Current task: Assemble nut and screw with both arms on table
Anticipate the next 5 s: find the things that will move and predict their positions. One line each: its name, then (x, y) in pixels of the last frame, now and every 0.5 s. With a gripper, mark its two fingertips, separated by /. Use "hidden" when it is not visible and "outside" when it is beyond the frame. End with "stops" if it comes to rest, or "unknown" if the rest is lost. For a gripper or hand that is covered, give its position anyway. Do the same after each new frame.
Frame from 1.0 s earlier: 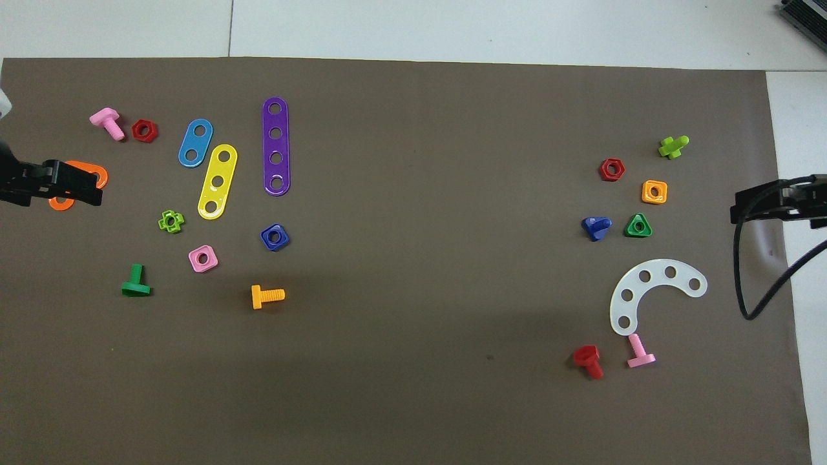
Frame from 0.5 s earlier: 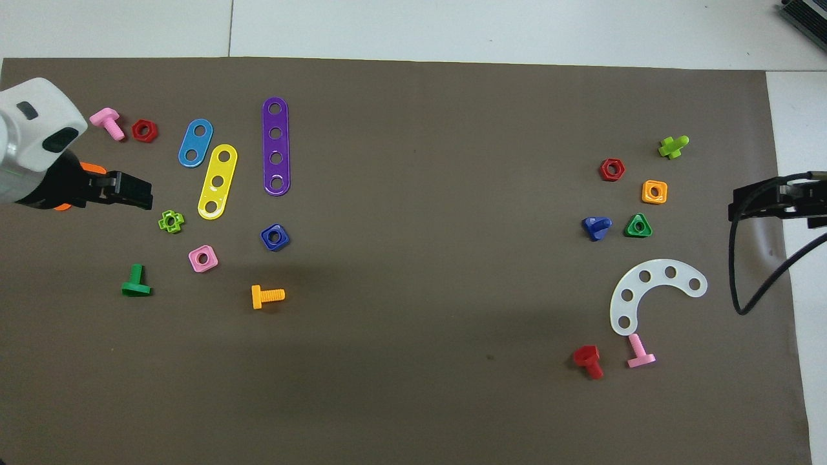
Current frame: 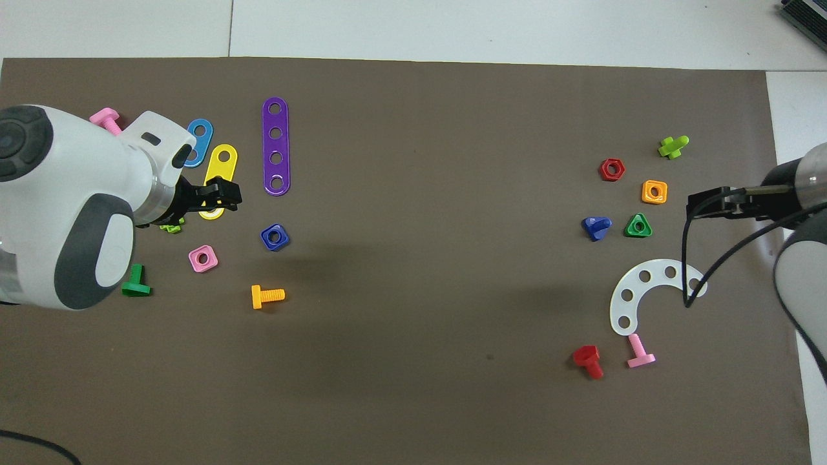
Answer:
blue square nut: (274, 238) (274, 238) (274, 238) (274, 238) (274, 238) (272, 233) (261, 215) (247, 195) (253, 190) (284, 193) (335, 199)
blue triangular-head screw: (596, 227) (596, 227) (596, 227) (596, 227) (596, 227) (596, 222) (535, 219) (456, 218) hidden hidden (410, 225)
robot's left gripper: (230, 202)/(177, 217) (256, 200)/(213, 228) (286, 217)/(248, 242) (293, 228)/(262, 246) (283, 230)/(263, 240) (282, 228)/(262, 237) (280, 203)/(258, 213) (260, 184)/(235, 193) (264, 182)/(239, 191) (297, 185)/(272, 192) (346, 196)/(321, 200)
robot's right gripper: (754, 213)/(690, 213) (657, 203)/(608, 210) (622, 212)/(586, 219) (610, 222)/(589, 226) (609, 219)/(589, 223) (603, 218)/(594, 220) (579, 186)/(569, 187) (452, 200)/(442, 199) (414, 219)/(405, 219) (420, 220)/(400, 219) (511, 190)/(459, 182)

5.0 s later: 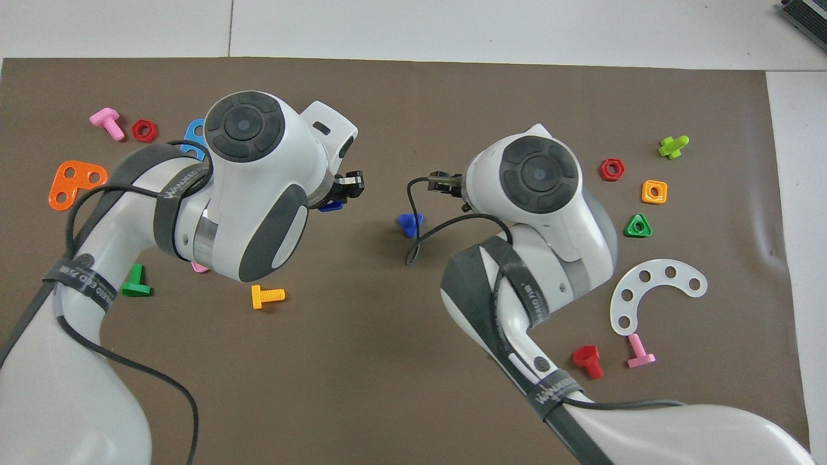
blue square nut: (329, 199) (381, 202) hidden hidden hidden hidden hidden hidden (411, 229) stops
robot's left gripper: (341, 195)/(315, 199) (391, 199)/(366, 201) (417, 203)/(393, 204) (423, 210)/(400, 210) (422, 221)/(399, 221) (422, 224)/(399, 224) (421, 228)/(398, 227) (426, 215)/(379, 216) (306, 187)/(247, 190) (178, 211)/(117, 210) (115, 219)/(45, 220)
robot's right gripper: (497, 194)/(446, 186) (640, 172)/(581, 162) (745, 210)/(677, 200) (818, 224)/(745, 213) outside/(763, 216) outside/(756, 217) (820, 229)/(746, 218) stops

